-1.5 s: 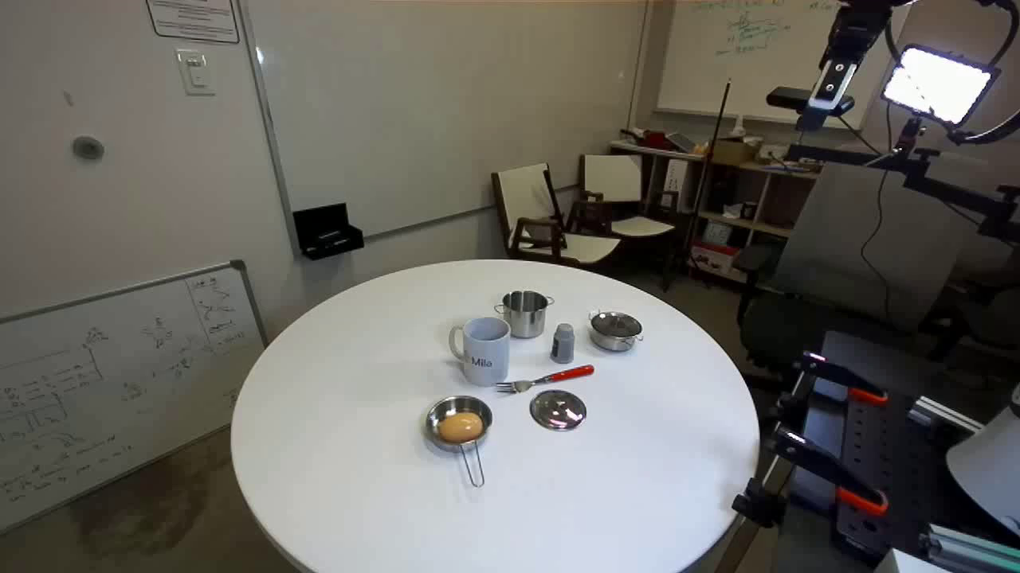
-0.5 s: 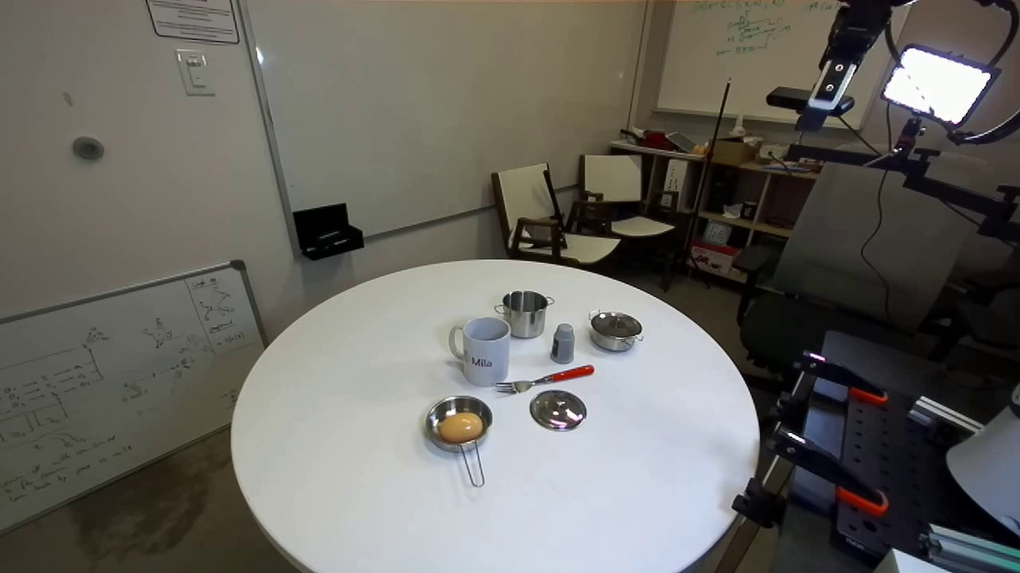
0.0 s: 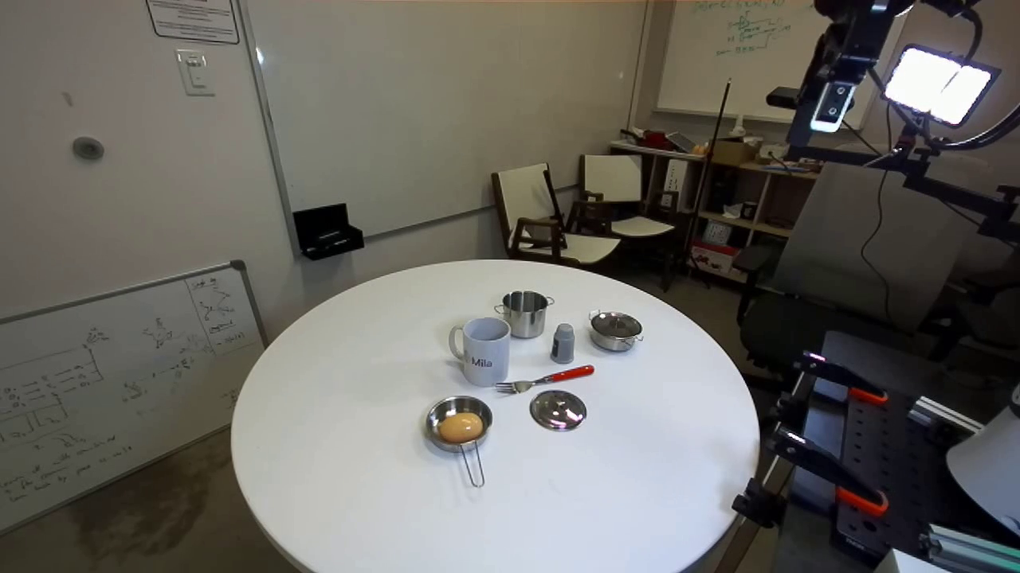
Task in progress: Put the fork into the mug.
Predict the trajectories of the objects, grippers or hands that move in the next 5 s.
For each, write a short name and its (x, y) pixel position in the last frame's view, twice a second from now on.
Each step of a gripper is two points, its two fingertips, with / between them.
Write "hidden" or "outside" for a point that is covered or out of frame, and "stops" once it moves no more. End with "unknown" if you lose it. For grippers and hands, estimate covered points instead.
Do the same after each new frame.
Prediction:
gripper: (793, 144)/(815, 134) (723, 190)/(748, 205) (662, 243)/(680, 270) (665, 246)/(682, 274) (635, 297)/(651, 330) (596, 340)/(624, 370) (587, 348)/(615, 376) (579, 342)/(604, 375) (576, 345)/(597, 378) (568, 350)/(590, 382) (572, 358)/(594, 390)

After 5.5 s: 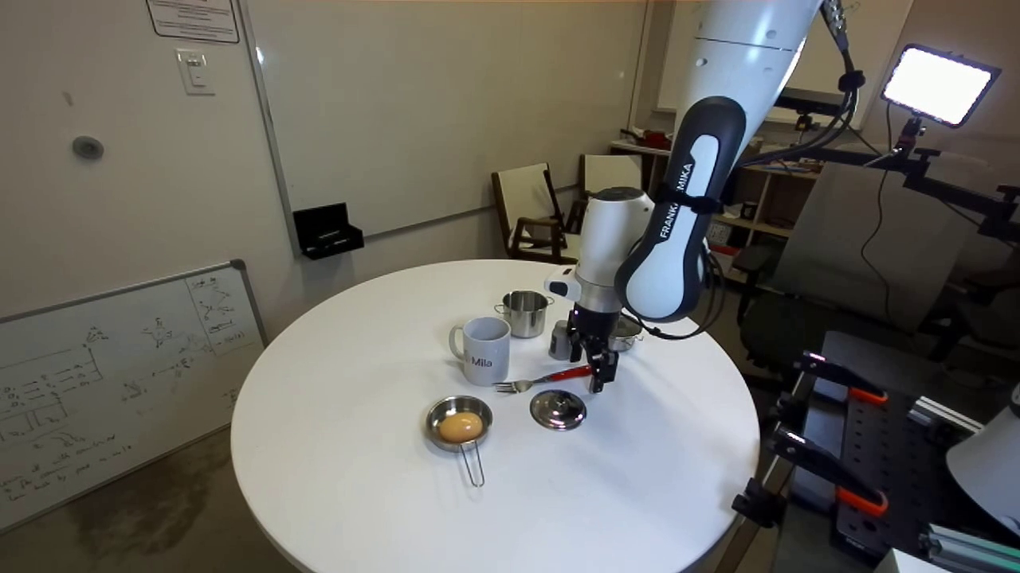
fork with red handle: (547, 379) (545, 374) (544, 369) (543, 358) (540, 328) (537, 298) (528, 275) (511, 277) (505, 285) stops
gripper: (573, 361)/(593, 390) (575, 365)/(582, 376) (576, 365)/(580, 371) (582, 345)/(586, 351) (588, 319)/(593, 325) (580, 281)/(586, 287) (564, 250)/(571, 256) (544, 245)/(551, 251) (535, 247)/(542, 253) (528, 232)/(536, 238) (528, 235)/(537, 240)

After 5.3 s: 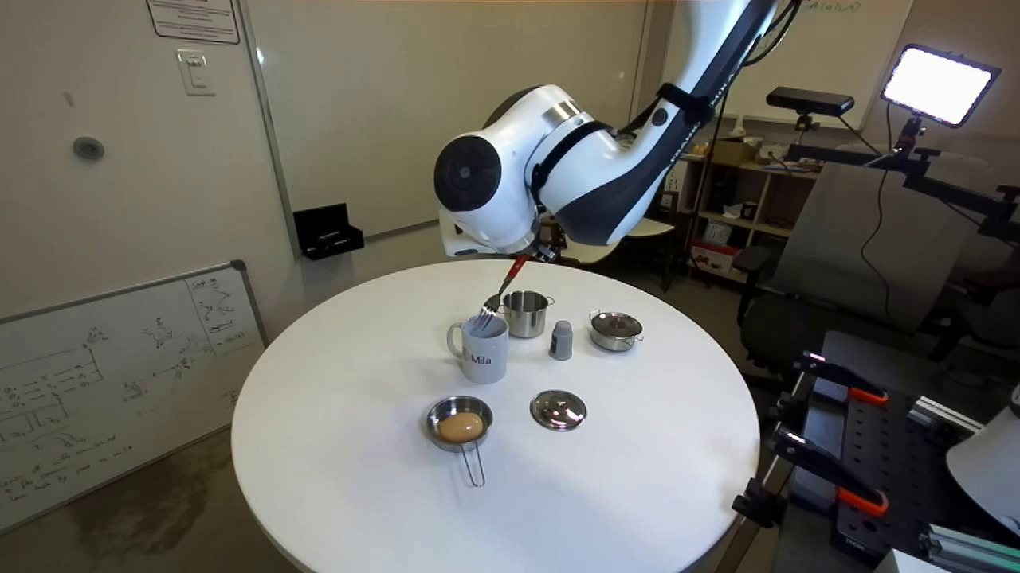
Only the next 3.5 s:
fork with red handle: (500, 291) (499, 296) (499, 296) (497, 310) (496, 322) stops
gripper: (523, 242)/(531, 248) (520, 246)/(529, 252) (520, 245)/(529, 250) (514, 239)/(536, 253) (505, 236)/(546, 261) (510, 256)/(546, 287) (514, 255)/(542, 293) (531, 234)/(552, 273)

